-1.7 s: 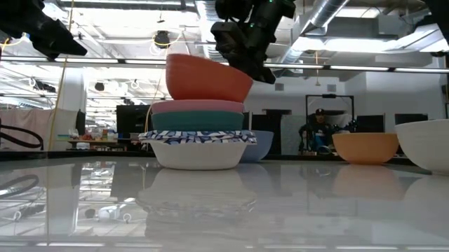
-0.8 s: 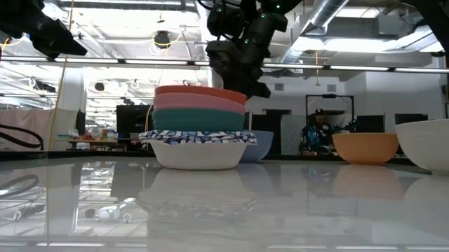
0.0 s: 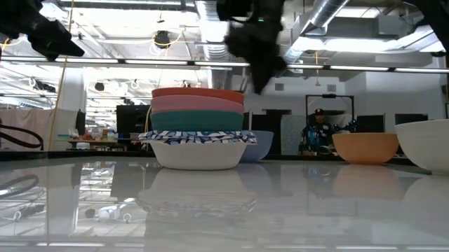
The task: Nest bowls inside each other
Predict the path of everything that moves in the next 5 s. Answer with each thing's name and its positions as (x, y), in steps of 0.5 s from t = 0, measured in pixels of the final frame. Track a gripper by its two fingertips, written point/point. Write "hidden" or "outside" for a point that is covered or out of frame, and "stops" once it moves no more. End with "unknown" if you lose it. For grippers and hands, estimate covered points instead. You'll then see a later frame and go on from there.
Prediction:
plain white bowl: (441, 146) (441, 146) (441, 146) (441, 146) (435, 146) (423, 146) (406, 146) (396, 146) (396, 146) (396, 146) (384, 145)
robot's right gripper: (258, 93)/(262, 96) (331, 86)/(337, 84) (409, 95)/(417, 94) (436, 111)/(446, 108) (434, 131)/(445, 128) (358, 129)/(367, 131) (337, 114)/(346, 117) (404, 115)/(414, 113) (408, 125)/(424, 119) (408, 135)/(425, 129) (410, 135)/(414, 134)

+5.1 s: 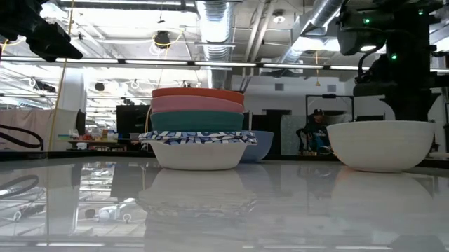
plain white bowl: (381, 145) (350, 144) (295, 100) (240, 56) (204, 51) (203, 74) (203, 85) (199, 94) stops
robot's right gripper: (410, 134)/(411, 134) (379, 129)/(380, 129) (325, 81)/(325, 81) (267, 58)/(268, 59) (230, 64)/(230, 64) (236, 84)/(236, 85) (234, 84)/(236, 86) (232, 84)/(237, 87) (207, 69)/(212, 72) (192, 72)/(197, 76) (185, 83)/(190, 87)

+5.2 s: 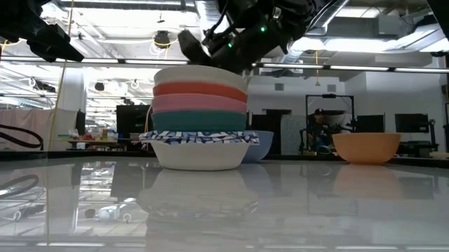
orange bowl: (366, 148) (366, 148) (366, 148) (366, 148) (366, 148) (366, 148) (366, 148) (366, 148) (366, 148) (367, 148) (355, 145)
robot's left gripper: (84, 56)/(71, 46) (80, 57)/(66, 47) (81, 57)/(67, 47) (81, 58)/(67, 48) (79, 62)/(67, 51) (79, 62)/(66, 50) (69, 64)/(51, 50) stops
robot's right gripper: (182, 93)/(186, 96) (216, 68)/(221, 71) (315, 89)/(320, 88) (335, 112)/(344, 106) (343, 113)/(350, 107) (352, 117)/(359, 115) (352, 112)/(358, 111) (349, 122)/(355, 120) (349, 142)/(353, 138) (350, 150)/(352, 149) (339, 147)/(340, 147)

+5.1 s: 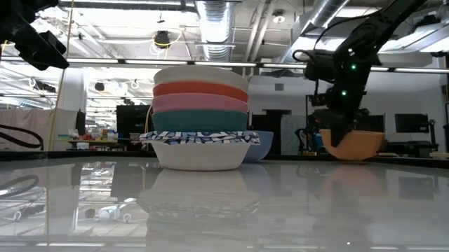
orange bowl: (352, 144) (313, 115) (273, 86) (253, 44) (235, 26) (217, 25) (216, 29) (214, 33) (215, 39) (215, 39) (213, 26)
robot's right gripper: (333, 146)/(334, 146) (293, 122)/(293, 122) (259, 84)/(259, 84) (240, 45)/(240, 45) (222, 25)/(222, 25) (212, 22)/(212, 22) (211, 20)/(211, 20) (209, 24)/(209, 25) (207, 29)/(207, 29) (215, 30)/(215, 30) (217, 10)/(217, 10)

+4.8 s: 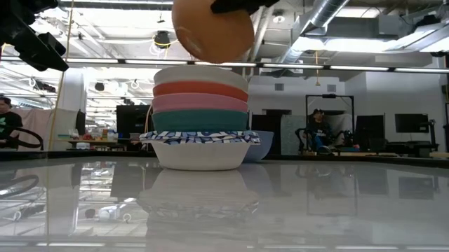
orange bowl: (213, 27) (214, 25) (216, 20) (218, 14) (207, 33) (210, 49) (212, 56) (211, 57) (210, 61) (206, 62) (202, 63)
robot's right gripper: (214, 9)/(214, 9) outside outside outside (219, 18)/(218, 18) (220, 44)/(220, 44) (228, 58)/(228, 58) (221, 52)/(219, 53) (216, 54)/(215, 56) (218, 52)/(213, 58) (213, 46)/(206, 53)

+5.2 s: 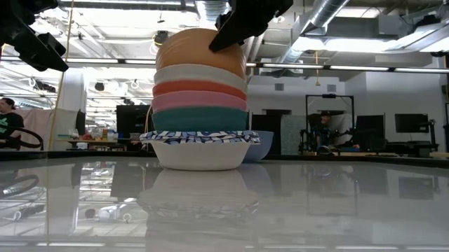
orange bowl: (201, 64) (200, 66) (200, 68) (201, 67) (202, 67) (202, 67) (202, 70) (201, 77) (201, 82) stops
robot's right gripper: (213, 47)/(206, 54) (211, 45)/(203, 52) (202, 39)/(197, 41) (202, 28)/(205, 24) (208, 21)/(208, 21) (208, 26)/(208, 26) (205, 52)/(205, 52) (199, 30)/(199, 29) (233, 43)/(234, 43) (259, 77)/(259, 77) (284, 40)/(284, 40)

